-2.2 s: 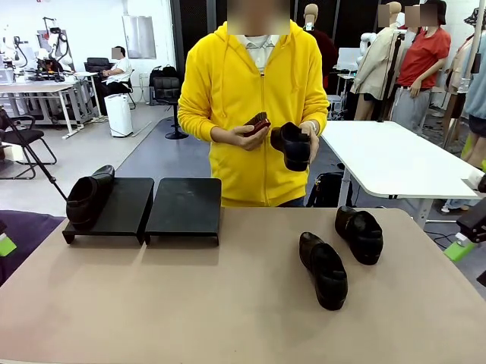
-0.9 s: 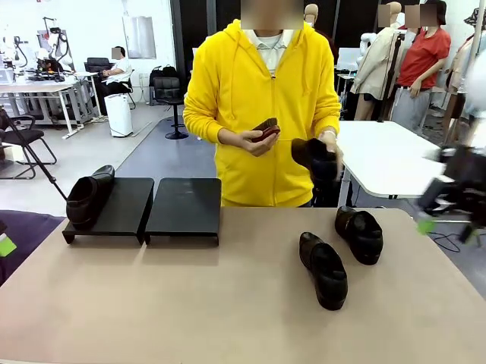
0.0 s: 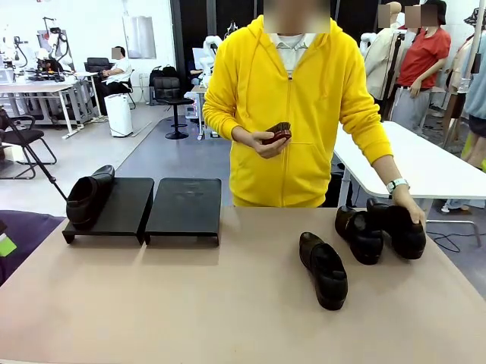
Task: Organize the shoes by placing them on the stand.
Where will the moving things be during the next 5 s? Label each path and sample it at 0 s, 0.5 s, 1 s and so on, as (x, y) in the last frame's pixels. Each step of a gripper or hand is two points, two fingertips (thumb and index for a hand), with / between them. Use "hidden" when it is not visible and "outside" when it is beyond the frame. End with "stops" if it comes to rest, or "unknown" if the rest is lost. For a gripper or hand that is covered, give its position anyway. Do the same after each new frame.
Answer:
red-brown shoe brush: (276, 134) (255, 187) hidden hidden hidden hidden hidden hidden hidden hidden hidden
hand on the left: (274, 135)/(287, 139) (254, 187)/(262, 194) outside outside outside outside outside outside (234, 209)/(229, 219) stops
hand on the right: (416, 222)/(424, 231) (414, 224)/(424, 235) (350, 215)/(357, 226) (311, 209)/(316, 220) outside outside outside outside outside outside outside
robot's right gripper: outside outside outside/(484, 220) (363, 228)/(325, 228) (316, 230)/(280, 229) (316, 247)/(280, 244) (317, 270)/(281, 263) (315, 266)/(280, 259) (322, 260)/(287, 254) (326, 267)/(291, 262) (318, 268)/(296, 265)

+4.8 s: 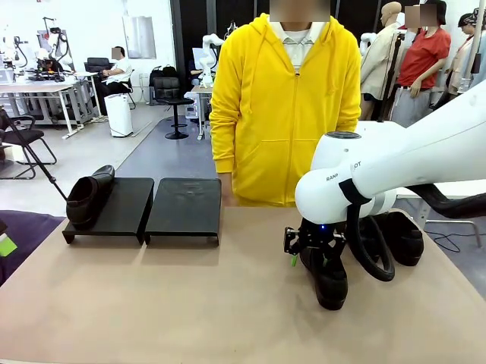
black leather shoe: (324, 270) (323, 271) (328, 259) (357, 246) (358, 247) (293, 238) (214, 226) (209, 256) (218, 288) (209, 295) (204, 299)
robot's right gripper: (322, 268)/(293, 264) (313, 268)/(301, 267) (315, 257)/(313, 257) (344, 228)/(342, 228) (345, 236)/(344, 236) (223, 202)/(221, 202) (183, 220)/(182, 220) (188, 235)/(186, 236) (202, 280)/(200, 281) (206, 279)/(198, 279) (213, 270)/(186, 270)

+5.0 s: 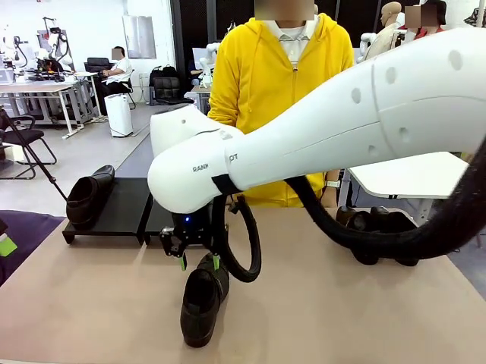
robot's left gripper: (9, 251)/outside (9, 251)/outside (9, 251)/outside (9, 251)/outside (9, 251)/outside (101, 262)/(72, 255) (216, 285)/(179, 277) (202, 294)/(166, 285) (194, 300)/(159, 294) (200, 294)/(165, 292) (194, 296)/(174, 294)
robot's right gripper: (213, 270)/(186, 270) (267, 231)/(225, 231) (403, 242)/(368, 239) stops

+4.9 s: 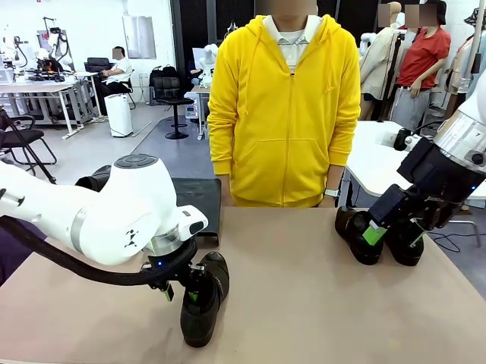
black leather shoe: (204, 299) (202, 298) (194, 265) (138, 225) (109, 214) (117, 211) (122, 201) (125, 191) (128, 183) (126, 190) (123, 195)
robot's left gripper: (195, 295)/(172, 294) (186, 295)/(182, 295) (187, 273)/(186, 273) (120, 211)/(119, 211) (81, 215)/(80, 215) (93, 215)/(91, 215) (120, 183)/(119, 183) (124, 175)/(123, 176) (114, 183)/(113, 183) (112, 191)/(111, 191) (110, 191)/(105, 192)

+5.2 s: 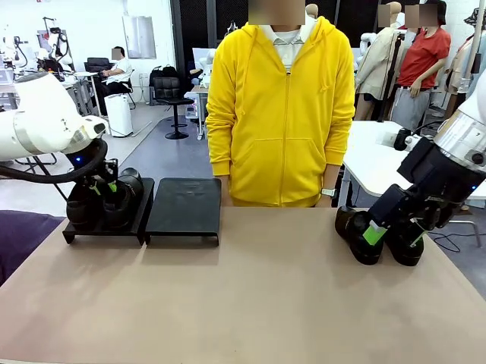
robot's left gripper: (113, 189)/(102, 191) (122, 178)/(96, 183) (112, 180)/(79, 190) (47, 238)/(18, 246) (39, 256)/(12, 259) stops
robot's right gripper: (406, 243)/(370, 240) (406, 243)/(370, 240) (406, 243)/(370, 241) (406, 243)/(370, 240) (406, 243)/(370, 240) (406, 243)/(370, 240) (413, 231)/(376, 233) (391, 187)/(360, 189) (390, 192)/(360, 195) (392, 211)/(365, 213) (392, 214)/(365, 215)

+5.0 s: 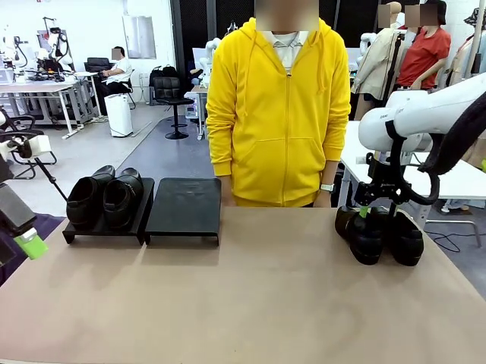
black leather shoe: (360, 234) (360, 234) (360, 234) (360, 234) (358, 232) (355, 226) (375, 225) (386, 233) (367, 250) (274, 286) (229, 289)
robot's right gripper: (392, 214)/(365, 215) (391, 223)/(363, 223) (386, 224)/(365, 224) (377, 226)/(370, 226) (373, 226)/(373, 226) (367, 221)/(366, 221) (390, 199)/(390, 198) (409, 240)/(408, 239) (390, 236)/(389, 236) (293, 282)/(292, 282) (242, 287)/(241, 287)

